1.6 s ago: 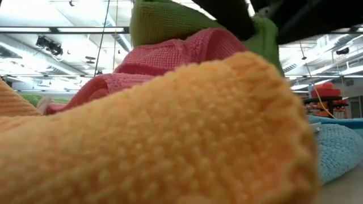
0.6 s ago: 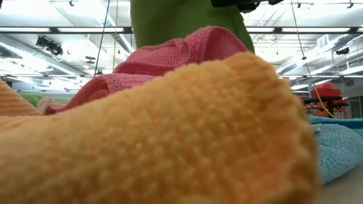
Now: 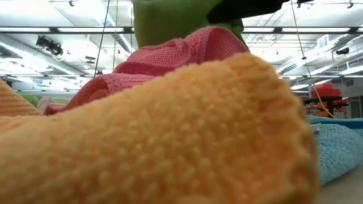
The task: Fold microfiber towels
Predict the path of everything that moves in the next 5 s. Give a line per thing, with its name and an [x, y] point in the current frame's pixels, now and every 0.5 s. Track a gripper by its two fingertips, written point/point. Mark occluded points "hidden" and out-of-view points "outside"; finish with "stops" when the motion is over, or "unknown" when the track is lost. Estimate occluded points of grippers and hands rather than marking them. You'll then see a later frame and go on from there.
green microfiber towel: [190, 36] [190, 37] [190, 37] [190, 32] [181, 28] [165, 23] [154, 17] [167, 19] [186, 21] [204, 23] hidden
robot's left gripper: outside outside [203, 1]/outside outside outside outside outside outside outside outside [209, 62]/[209, 60]
robot's right gripper: [210, 20]/[209, 20] [209, 18]/[209, 18] [209, 17]/[209, 17] [211, 17]/[209, 17] outside [223, 2]/[216, 7] outside [250, 5]/[240, 13] outside/[250, 8] outside [257, 4]/[248, 10]

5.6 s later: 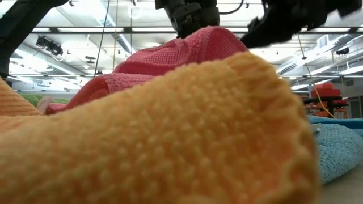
robot's left gripper: [206, 65]/[206, 64] [216, 77]/[216, 76] [218, 91]/[219, 91] [221, 88]/[221, 88] [215, 109]/[215, 109] [214, 107]/[215, 108] [221, 105]/[222, 105] [220, 116]/[222, 118] [220, 117]/[223, 119] [217, 112]/[224, 119] [203, 85]/[205, 91]
robot's right gripper: [235, 51]/[231, 53] [220, 97]/[219, 97] [222, 117]/[221, 115] [239, 113]/[237, 111] [246, 98]/[244, 97] [243, 97]/[239, 94] [243, 97]/[238, 93] [245, 99]/[239, 94] [237, 94]/[233, 91] [229, 114]/[226, 109] [231, 121]/[228, 115]

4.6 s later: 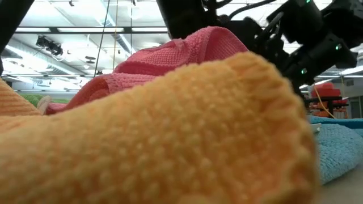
robot's left gripper: [214, 111]/[220, 117] [201, 94]/[202, 99] [171, 122]/[170, 126] [162, 108]/[159, 110] [182, 98]/[179, 98] [195, 112]/[191, 109] [187, 126]/[184, 119] [177, 137]/[177, 125] [179, 135]/[176, 123] [175, 120]/[175, 115] [172, 116]/[171, 113]
robot's right gripper: [230, 120]/[227, 114] [232, 120]/[228, 115] [236, 126]/[231, 119] [237, 126]/[232, 120] [236, 111]/[231, 106] [238, 105]/[233, 100] [239, 106]/[234, 102] [238, 105]/[233, 101] [239, 105]/[233, 101] [239, 105]/[233, 101] [237, 92]/[233, 90]

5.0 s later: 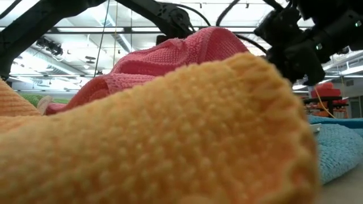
robot's left gripper: [172, 116]/[171, 113] [175, 123]/[173, 122] [187, 115]/[186, 114] [192, 111]/[192, 112] [195, 97]/[196, 98] [194, 96]/[194, 97] [187, 84]/[186, 84] [178, 89]/[177, 90] [163, 92]/[161, 91] [157, 97]/[156, 96] [157, 98]/[156, 96]
robot's right gripper: [237, 92]/[233, 90] [229, 99]/[231, 101] [223, 97]/[226, 100] [226, 98]/[227, 103] [226, 98]/[227, 101] [229, 95]/[230, 96] [233, 91]/[232, 92] [240, 84]/[239, 85] [242, 72]/[241, 73] [241, 66]/[240, 67] [242, 66]/[241, 67]

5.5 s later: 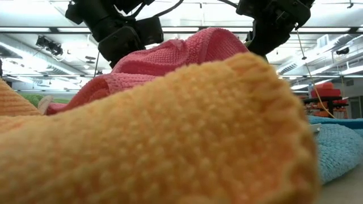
green microfiber towel: [213, 88] [213, 88] [213, 88] [212, 86] [209, 79] [207, 78] [207, 82] hidden hidden hidden hidden
robot's left gripper: [157, 98]/[156, 96] [157, 98]/[156, 96] [157, 98]/[156, 96] [155, 99]/[154, 98] [161, 94]/[161, 92] [187, 68]/[188, 63] [184, 72]/[185, 68] stops
robot's right gripper: [242, 66]/[241, 67] [242, 66]/[241, 67] [242, 66]/[241, 67] [239, 67]/[238, 68] [229, 45]/[228, 46] [225, 49]/[225, 49] [225, 52]/[224, 52] [226, 54]/[225, 54] [226, 57]/[225, 56] [227, 60]/[226, 59] [232, 72]/[230, 71]

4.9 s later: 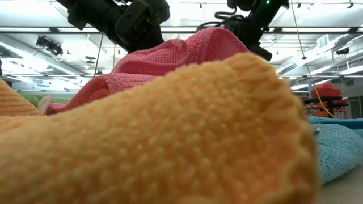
robot's left gripper: [184, 74]/[184, 70] [184, 75]/[185, 72] [183, 78]/[184, 76] [183, 81]/[184, 79] [181, 83]/[182, 82] [181, 83]/[182, 82] [181, 83]/[182, 82] [181, 83]/[182, 82] [180, 84]/[181, 83] [178, 86]/[179, 86] [178, 86]/[179, 86]
robot's right gripper: [231, 70]/[230, 68] [228, 77]/[227, 76] [221, 90]/[220, 89] [217, 91]/[215, 91] [236, 84]/[234, 85] [234, 102]/[232, 103] [236, 80]/[234, 81] [237, 41]/[234, 43] [231, 59]/[229, 62] [232, 78]/[232, 80] [228, 88]/[228, 90]

